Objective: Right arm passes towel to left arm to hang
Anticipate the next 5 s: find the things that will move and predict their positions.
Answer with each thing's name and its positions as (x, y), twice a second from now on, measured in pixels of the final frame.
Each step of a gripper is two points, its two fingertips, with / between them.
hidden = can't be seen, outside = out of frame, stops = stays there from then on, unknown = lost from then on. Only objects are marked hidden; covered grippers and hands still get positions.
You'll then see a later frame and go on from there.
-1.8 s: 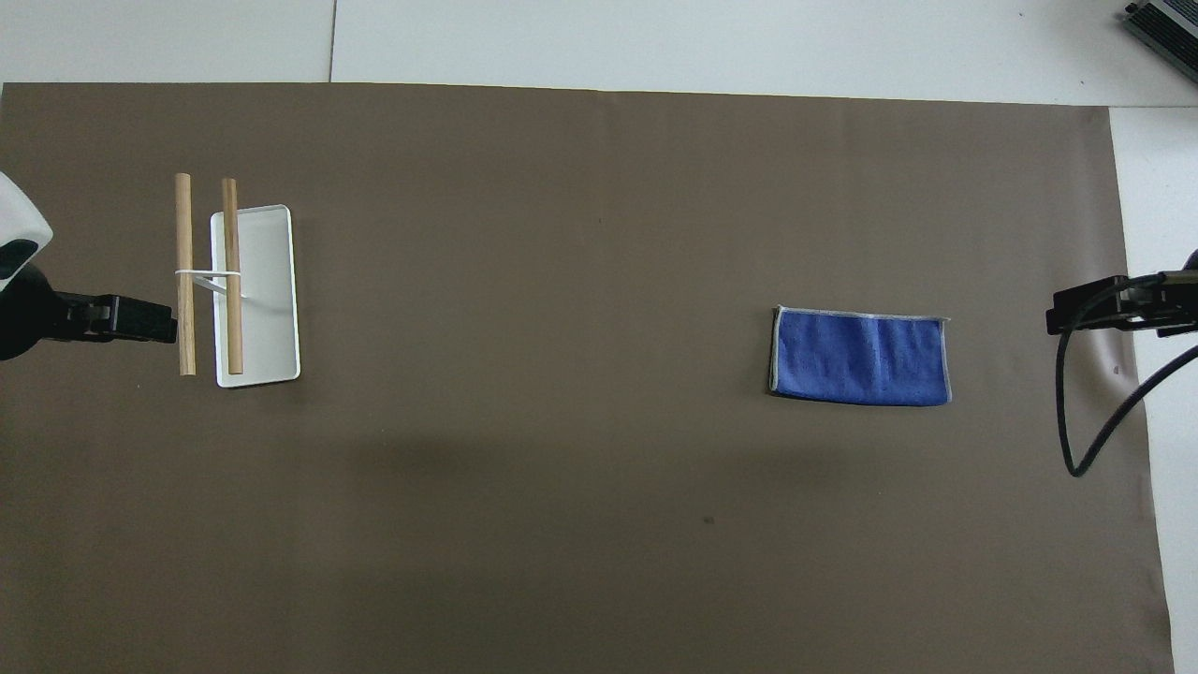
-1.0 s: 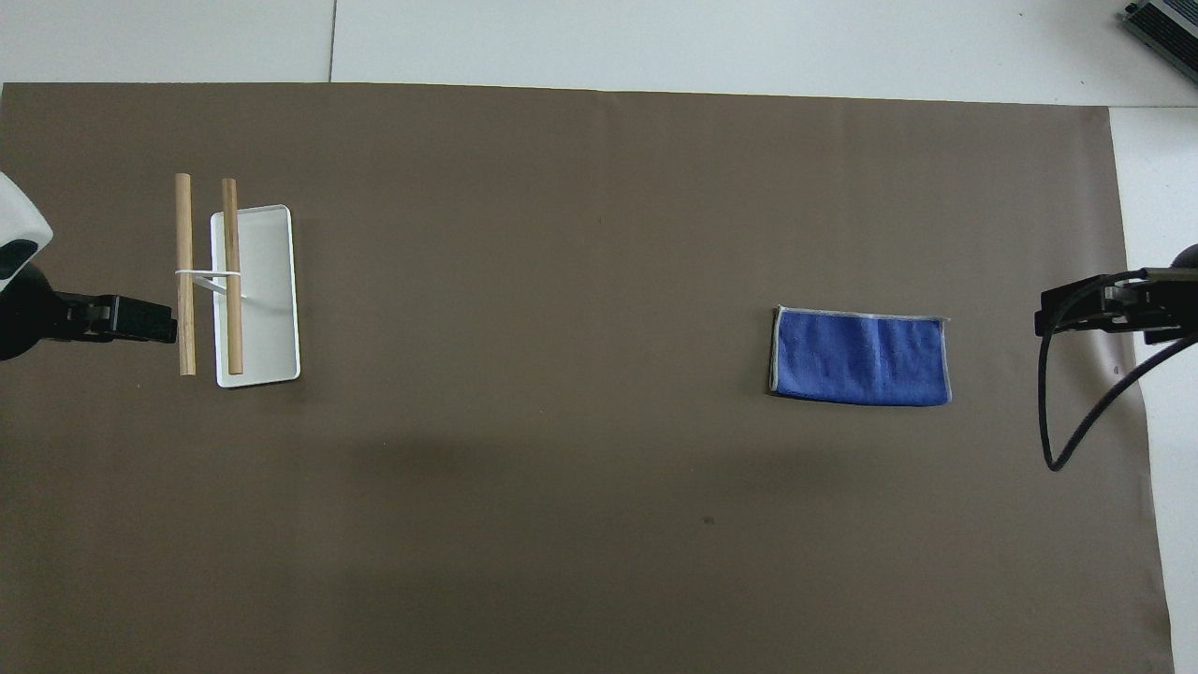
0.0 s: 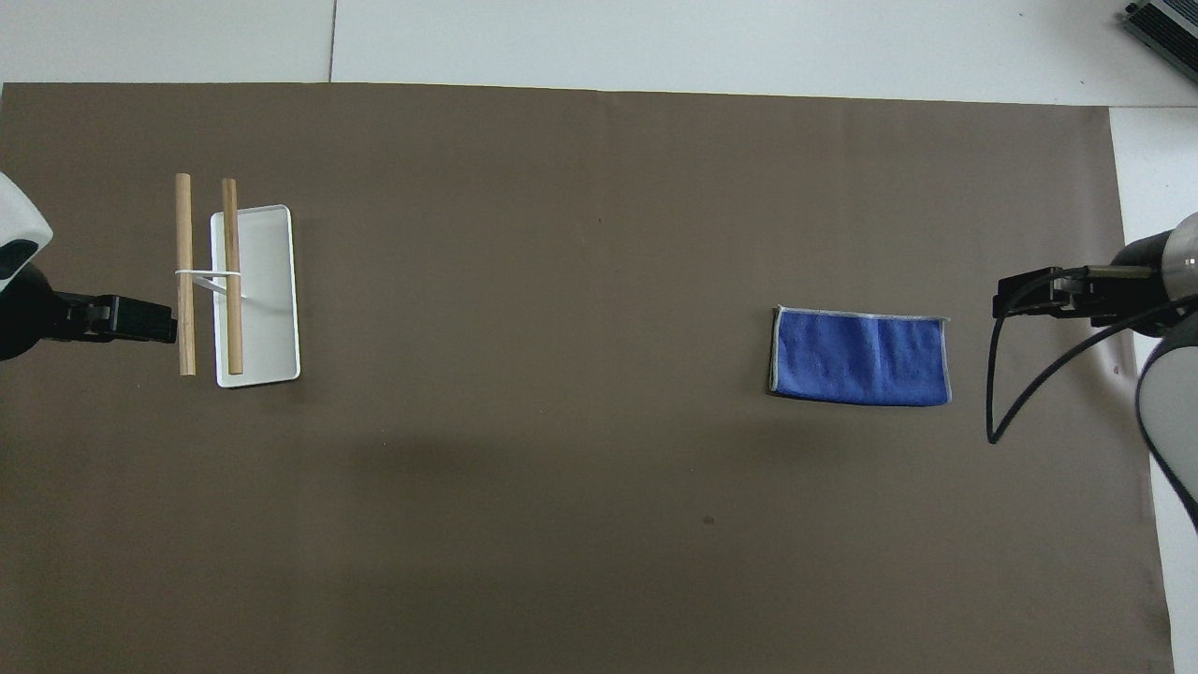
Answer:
blue towel: (861, 356) (861, 356) (861, 356) (861, 356) (861, 356) (861, 356) (853, 346) (833, 306) (791, 259) (673, 235) (577, 227)
robot's right gripper: (1093, 316)/(1001, 308) (985, 321)/(909, 318) (943, 340)/(874, 339) (914, 336)/(850, 346) (902, 345)/(841, 354) (884, 358)/(847, 363) (866, 357)/(863, 357) (869, 305)/(867, 305) (820, 255)/(818, 255) (704, 209)/(703, 207) (614, 201)/(614, 198)

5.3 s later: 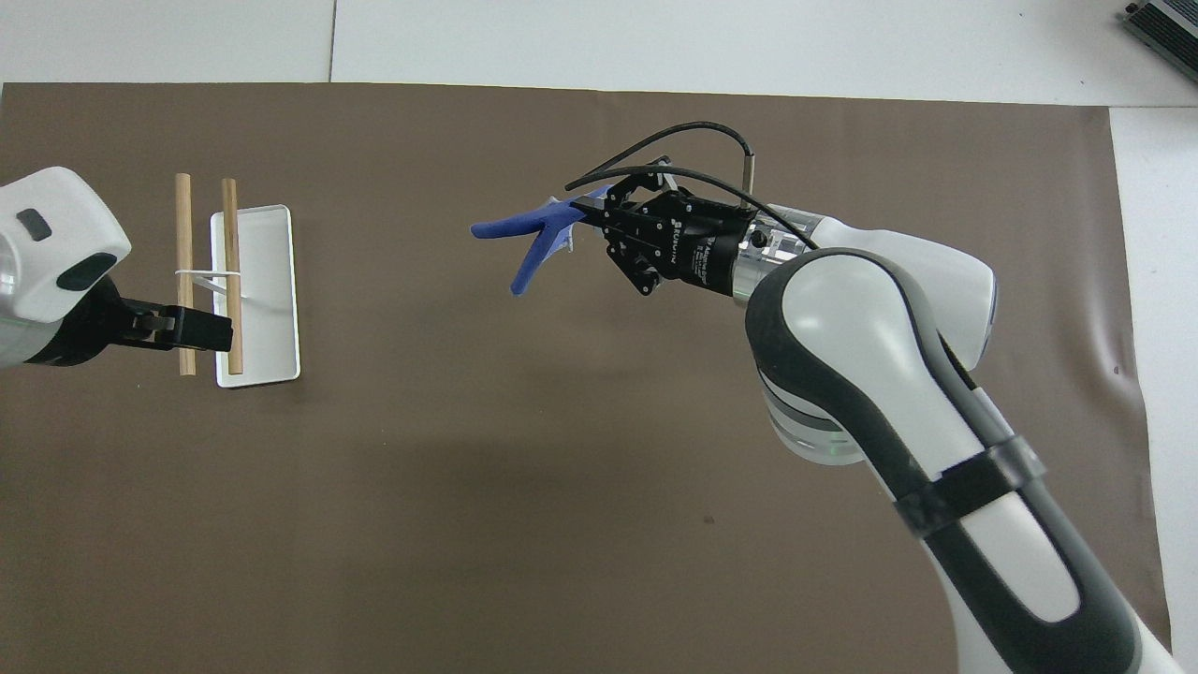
blue towel: (541, 232) (528, 238) (513, 243) (498, 239) (492, 241) (490, 239) (461, 245) (383, 247) (285, 232) (218, 229) (208, 232)
robot's left gripper: (223, 338)/(127, 330) (287, 255)/(220, 306) (341, 181)/(330, 265) (425, 186)/(422, 265) (440, 176)/(443, 256) (461, 200)/(462, 233) (443, 207)/(443, 209) (346, 181)/(346, 182) (205, 183)/(205, 184) (125, 194)/(126, 196) (93, 206)/(94, 208)
robot's right gripper: (573, 209)/(573, 206) (562, 214)/(562, 212) (546, 221)/(546, 219) (538, 216)/(538, 213) (535, 217)/(535, 215) (527, 223)/(527, 220) (526, 226)/(527, 221) (624, 250)/(604, 208) (773, 236)/(713, 218) (924, 242)/(849, 236) (1078, 292)/(986, 279)

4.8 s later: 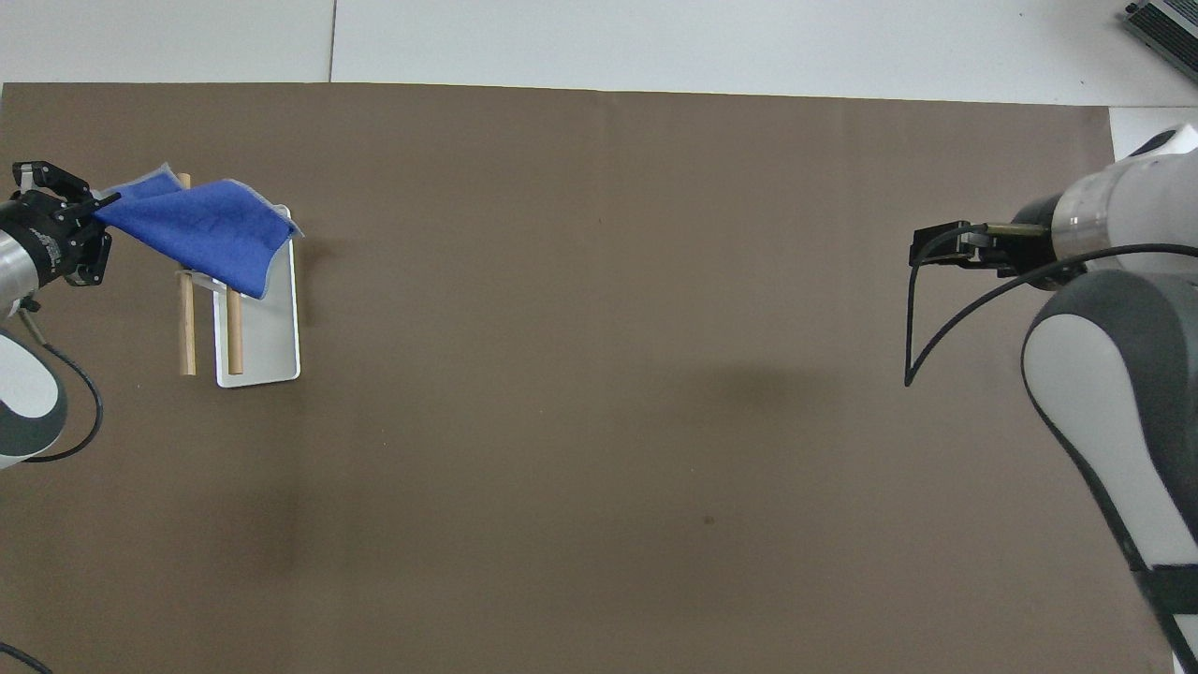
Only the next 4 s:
robot's left gripper: (109, 197)/(110, 198) (97, 237)/(98, 239) (126, 260)/(127, 261) (152, 280)/(155, 290) (81, 243)/(112, 307) (85, 217)/(94, 290) (69, 242)/(20, 310) (72, 292)/outside (79, 272)/outside
robot's right gripper: (998, 267)/(916, 256) (1130, 311)/(1031, 296) (1136, 328)/(1036, 313) (1163, 344)/(1056, 335) (1152, 351)/(1050, 340) stops

